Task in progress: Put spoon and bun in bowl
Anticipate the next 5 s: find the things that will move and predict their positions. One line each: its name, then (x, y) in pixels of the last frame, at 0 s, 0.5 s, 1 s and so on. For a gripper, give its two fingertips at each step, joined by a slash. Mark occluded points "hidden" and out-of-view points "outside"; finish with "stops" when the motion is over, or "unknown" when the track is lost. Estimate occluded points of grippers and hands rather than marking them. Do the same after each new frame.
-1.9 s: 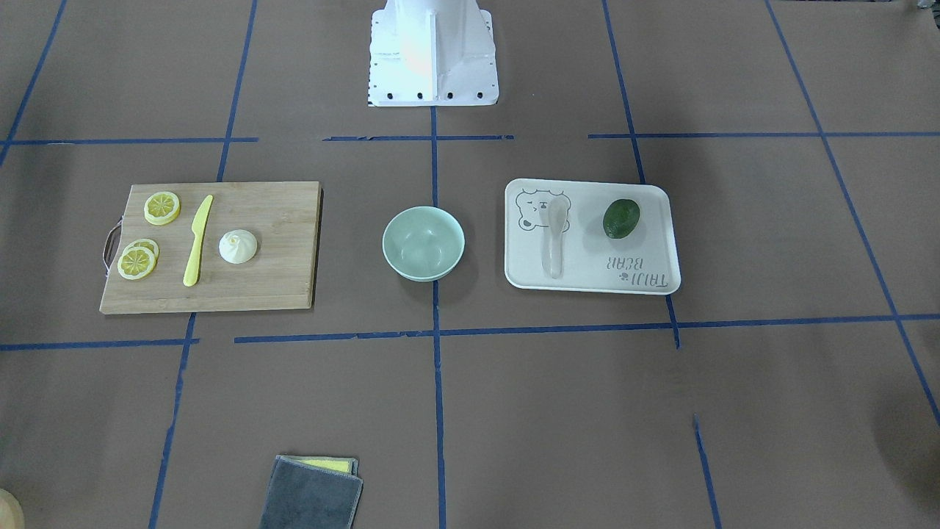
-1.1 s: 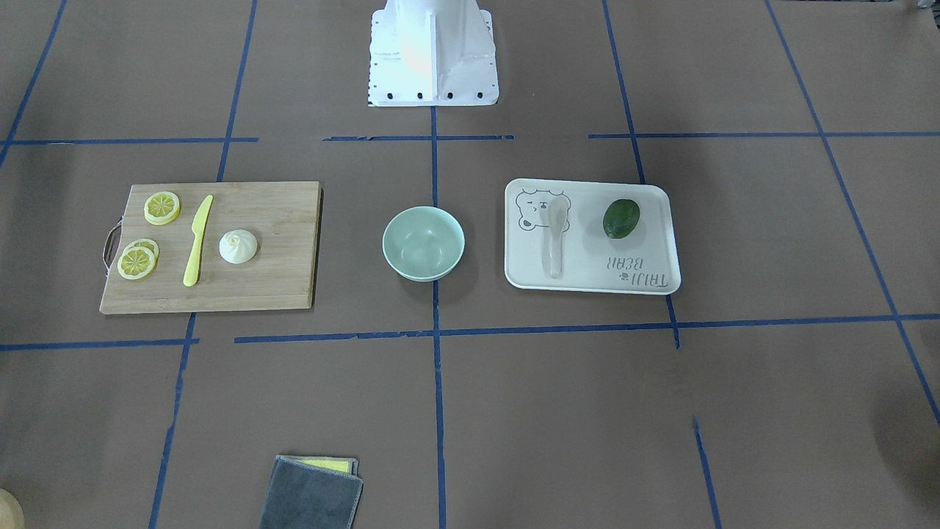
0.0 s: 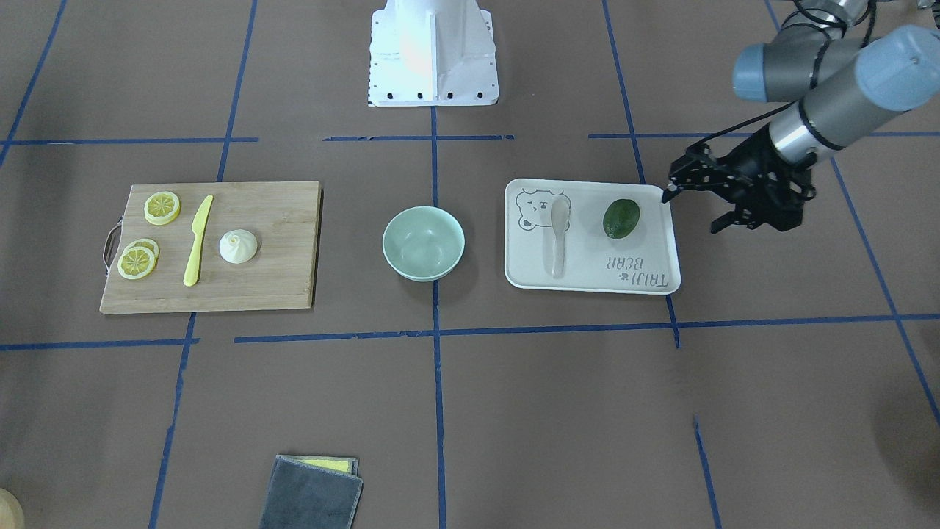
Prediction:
white spoon: (557, 231) (557, 231) (557, 231) (557, 231) (544, 226) (516, 216) (477, 221) (437, 226) (424, 225) stops
robot's left gripper: (714, 227)/(669, 199) (594, 247)/(548, 227) (583, 264)/(540, 248) (569, 263)/(553, 257) (559, 257)/(556, 256) (511, 249)/(507, 248) (421, 248)/(417, 247) (422, 262)/(402, 255) (423, 268)/(398, 259) (481, 265)/(449, 253) (548, 252)/(514, 238)
robot's right gripper: outside outside outside outside outside outside outside outside outside (33, 207)/outside (175, 221)/(127, 228)

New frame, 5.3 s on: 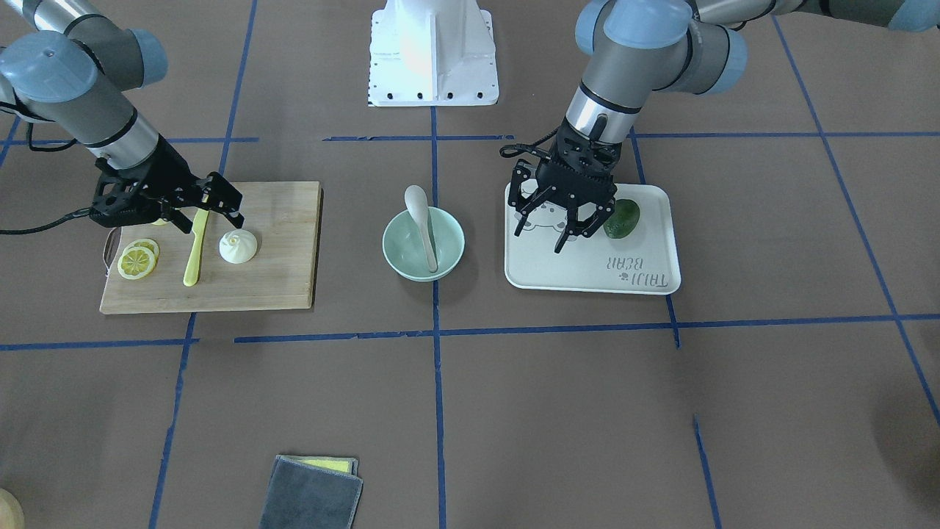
white bun: (238, 245) (238, 245) (238, 246) (239, 247) (311, 233) (382, 220) (400, 226) (407, 236) (413, 245) stops
robot's left gripper: (556, 249)/(520, 234) (559, 250)/(521, 234) (559, 250)/(521, 234) (560, 250)/(520, 233) (575, 243)/(534, 226) (609, 236)/(567, 219) (612, 237)/(570, 219) (635, 239)/(593, 223) (780, 256)/(734, 237) outside/(933, 231) outside
robot's right gripper: (239, 225)/(192, 230) (263, 235)/(217, 235) (257, 237)/(220, 236) (244, 239)/(238, 239) (306, 226)/(302, 227) (390, 206)/(385, 205) (415, 218)/(393, 217) (400, 213)/(352, 211) (218, 197)/(163, 197) outside outside

